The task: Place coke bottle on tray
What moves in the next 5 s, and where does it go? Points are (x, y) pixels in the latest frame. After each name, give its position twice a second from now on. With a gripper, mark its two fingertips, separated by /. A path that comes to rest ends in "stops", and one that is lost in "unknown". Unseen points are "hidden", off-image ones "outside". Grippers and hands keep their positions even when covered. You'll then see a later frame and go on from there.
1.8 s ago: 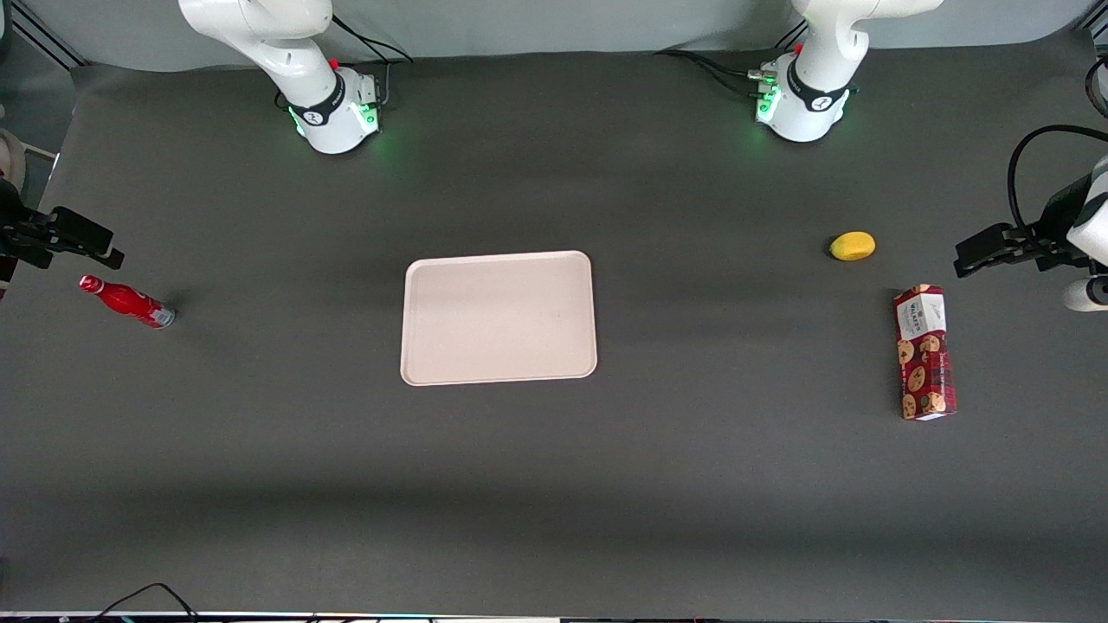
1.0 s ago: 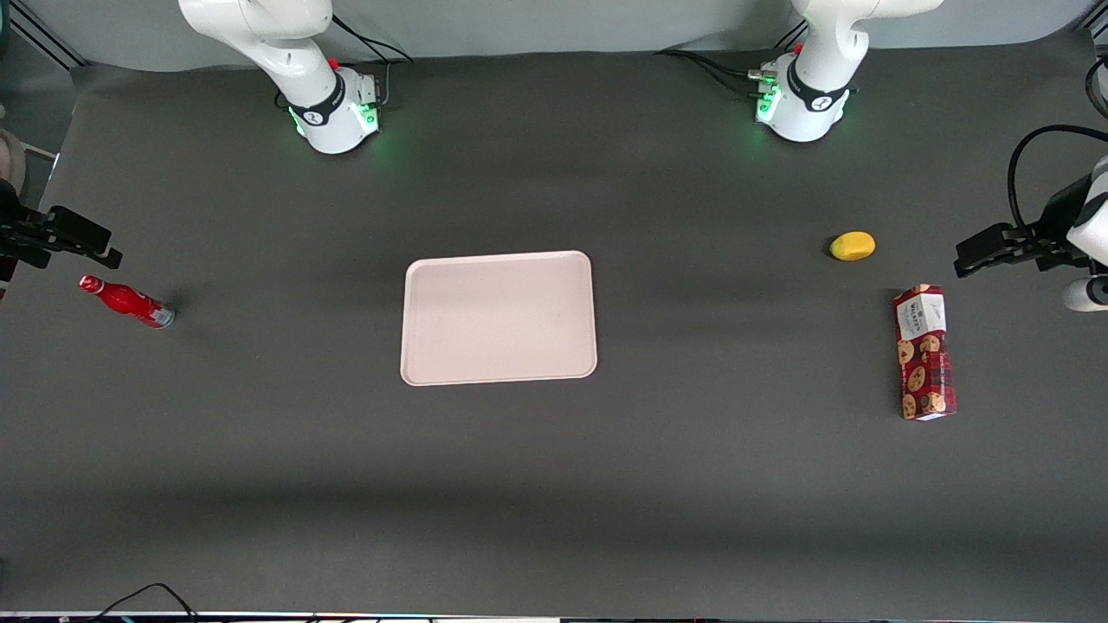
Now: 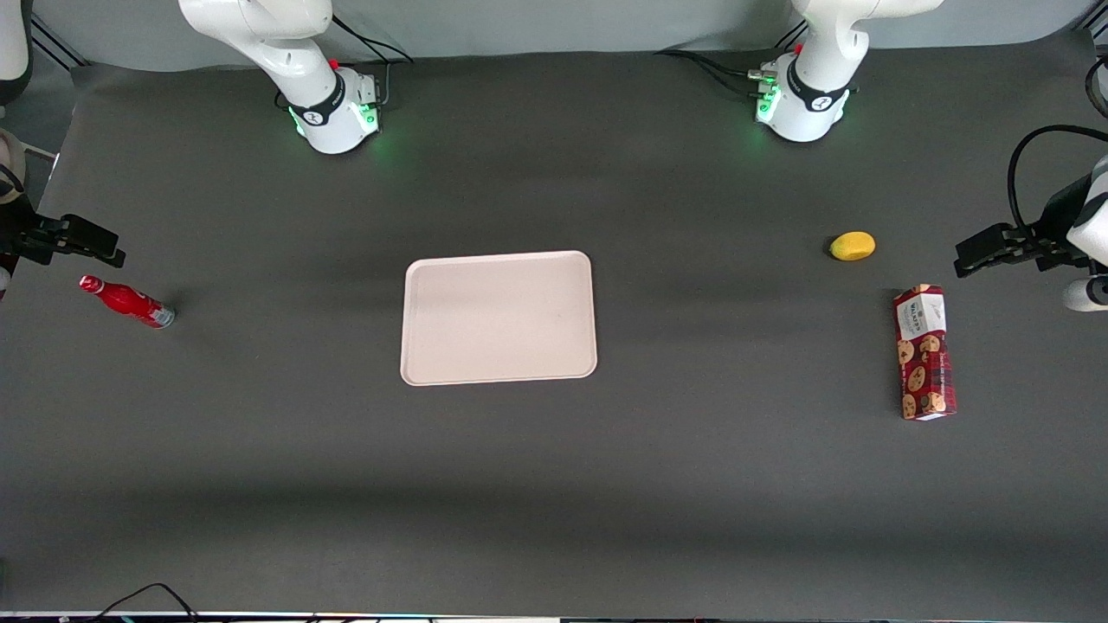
red coke bottle: (128, 301) (128, 301) (128, 301) (128, 301) (128, 301) (128, 301) (128, 301) (128, 301) (131, 301) (133, 305) (97, 307)
gripper: (55, 259)/(122, 262) (18, 254)/(81, 250) (36, 253)/(92, 244) (70, 269)/(119, 254) (77, 281)/(126, 265) (79, 293)/(126, 276) (83, 293)/(129, 275) (83, 293)/(128, 276) (96, 293)/(120, 282) (100, 294)/(115, 286) (67, 304)/(83, 295)

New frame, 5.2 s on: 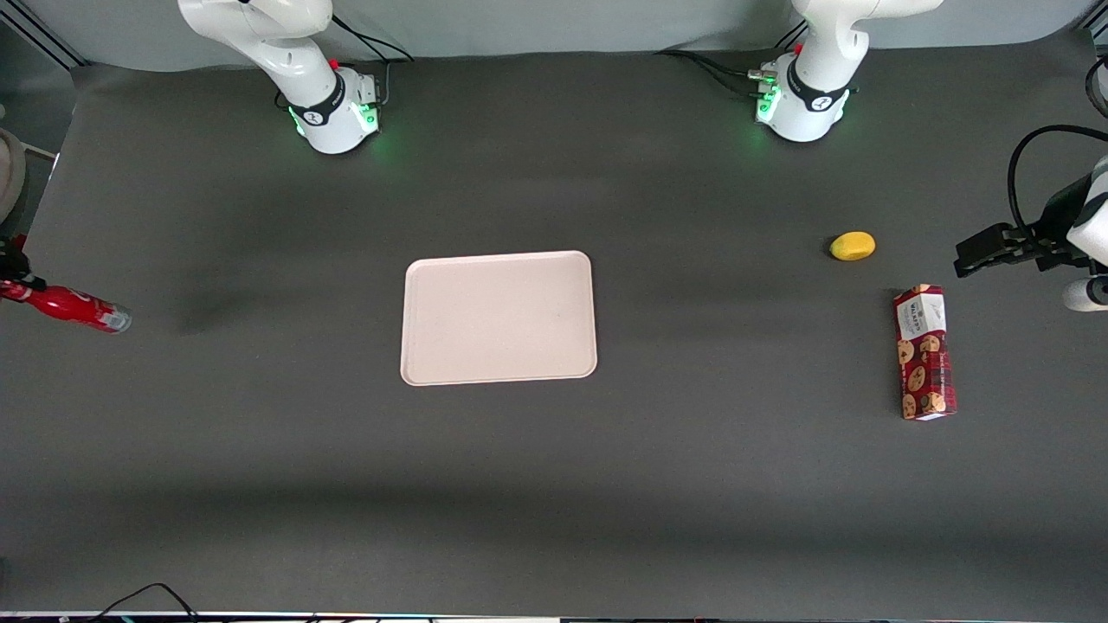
red coke bottle: (69, 306) (38, 294) (163, 317) (308, 326) (380, 335) (409, 337) (419, 337) stops
gripper: (31, 298)/(48, 289) outside/(1, 273) (128, 307)/(148, 302) (273, 312)/(293, 312) (370, 318)/(389, 321) (388, 325)/(405, 328) (399, 329)/(416, 331) (399, 330)/(418, 332) (375, 331)/(423, 338) (284, 317)/(345, 323) (106, 221)/(175, 230)

